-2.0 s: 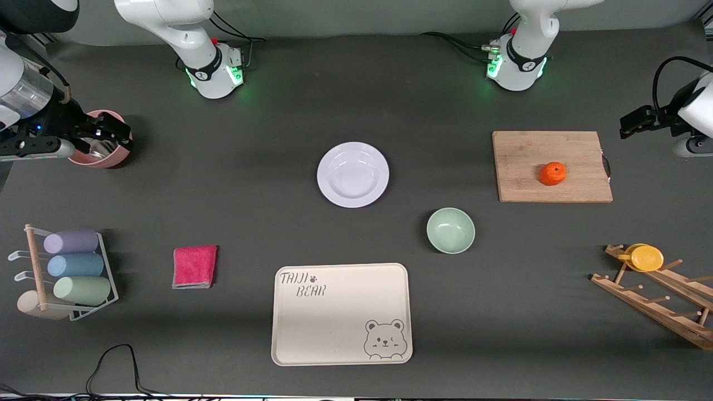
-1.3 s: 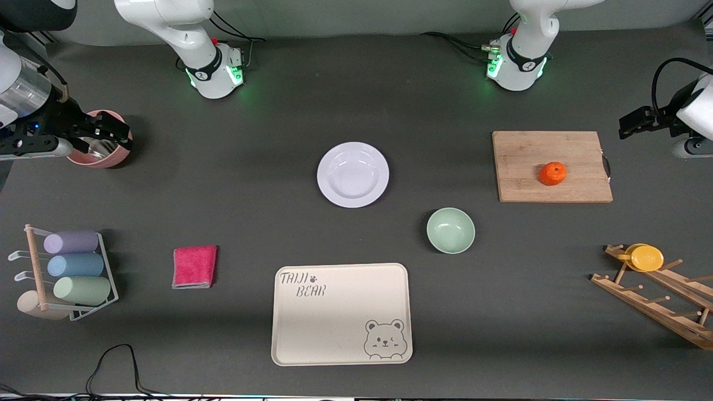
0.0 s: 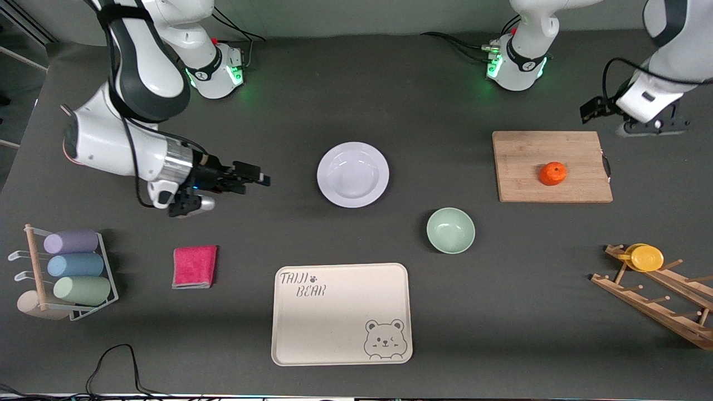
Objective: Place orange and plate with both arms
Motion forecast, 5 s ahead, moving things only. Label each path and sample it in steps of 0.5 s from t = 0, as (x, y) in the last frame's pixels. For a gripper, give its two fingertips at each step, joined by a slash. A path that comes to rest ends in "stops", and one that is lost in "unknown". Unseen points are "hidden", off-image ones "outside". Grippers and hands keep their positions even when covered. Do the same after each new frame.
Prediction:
orange: (553, 174) (553, 174) (553, 174) (553, 174) (553, 174) (561, 168) (597, 142) (624, 123) (588, 127) (511, 133) (397, 144)
robot's left gripper: (586, 120)/(624, 117) (561, 156)/(593, 155) (544, 168)/(573, 167) (544, 169)/(572, 168) (547, 171)/(566, 170) (553, 166)/(574, 165) (591, 135)/(618, 134) (615, 118)/(646, 116) (587, 121)/(616, 121) (501, 128)/(529, 124) (387, 141)/(411, 134)
robot's right gripper: (244, 190)/(267, 183) (280, 198)/(292, 190) (298, 191)/(305, 181) (308, 189)/(314, 179) (308, 185)/(314, 173) (311, 183)/(317, 171) (316, 183)/(323, 172) (317, 184)/(323, 173) (318, 186)/(326, 175) stops

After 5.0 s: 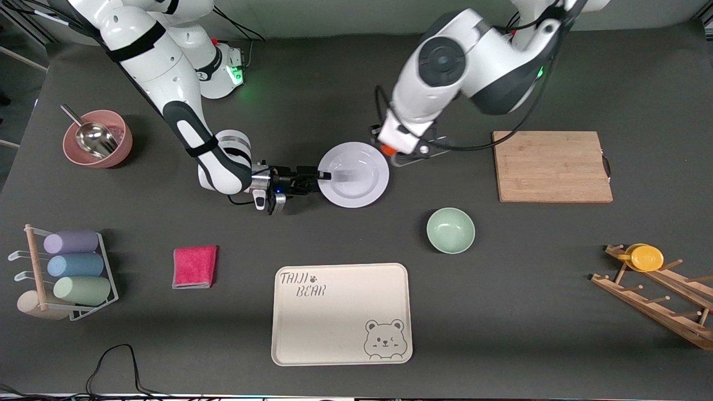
orange: (391, 145) hidden hidden hidden (351, 181) (354, 183) (358, 193) (361, 222) (350, 276) (338, 321) (342, 332)
pale lavender plate: (353, 175) (353, 175) (353, 175) (353, 175) (354, 175) (357, 176) (361, 186) (364, 213) (354, 265) (341, 311) (341, 323)
robot's left gripper: (382, 141)/(406, 134) (353, 161)/(373, 154) (342, 169)/(360, 162) (343, 178)/(365, 169) (354, 197)/(382, 184) (442, 216)/(476, 203) (526, 191)/(567, 182) (584, 162)/(628, 158) (617, 147)/(664, 143) (621, 153)/(669, 150) (616, 144)/(664, 141)
robot's right gripper: (323, 188)/(331, 177) (323, 189)/(330, 178) (323, 189)/(330, 178) (323, 189)/(330, 178) (325, 188)/(331, 178) (330, 182)/(330, 181) (332, 190)/(332, 189) (332, 219)/(333, 218) (318, 267)/(318, 267) (298, 325)/(299, 325) (312, 322)/(313, 322)

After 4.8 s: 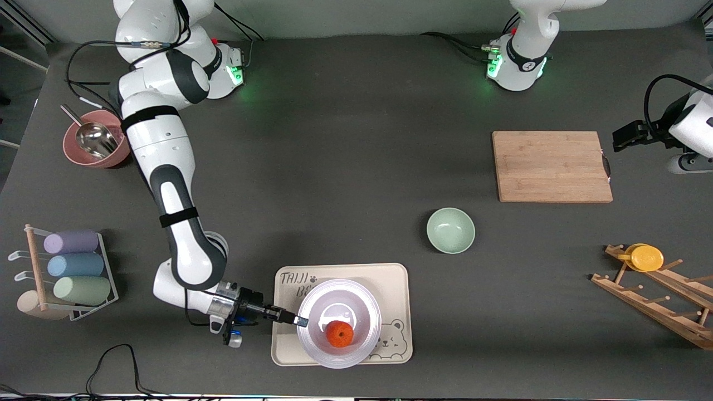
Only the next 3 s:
orange: (339, 333) (346, 330) (352, 326) stops
robot's left gripper: (617, 147)/(665, 144) (614, 145)/(661, 141) (608, 145)/(656, 141) stops
robot's right gripper: (306, 324)/(307, 324) (313, 322)/(314, 322) (288, 323)/(302, 324) (233, 305)/(262, 298) (126, 229)/(163, 226) (84, 185)/(121, 187) (92, 172)/(133, 174)

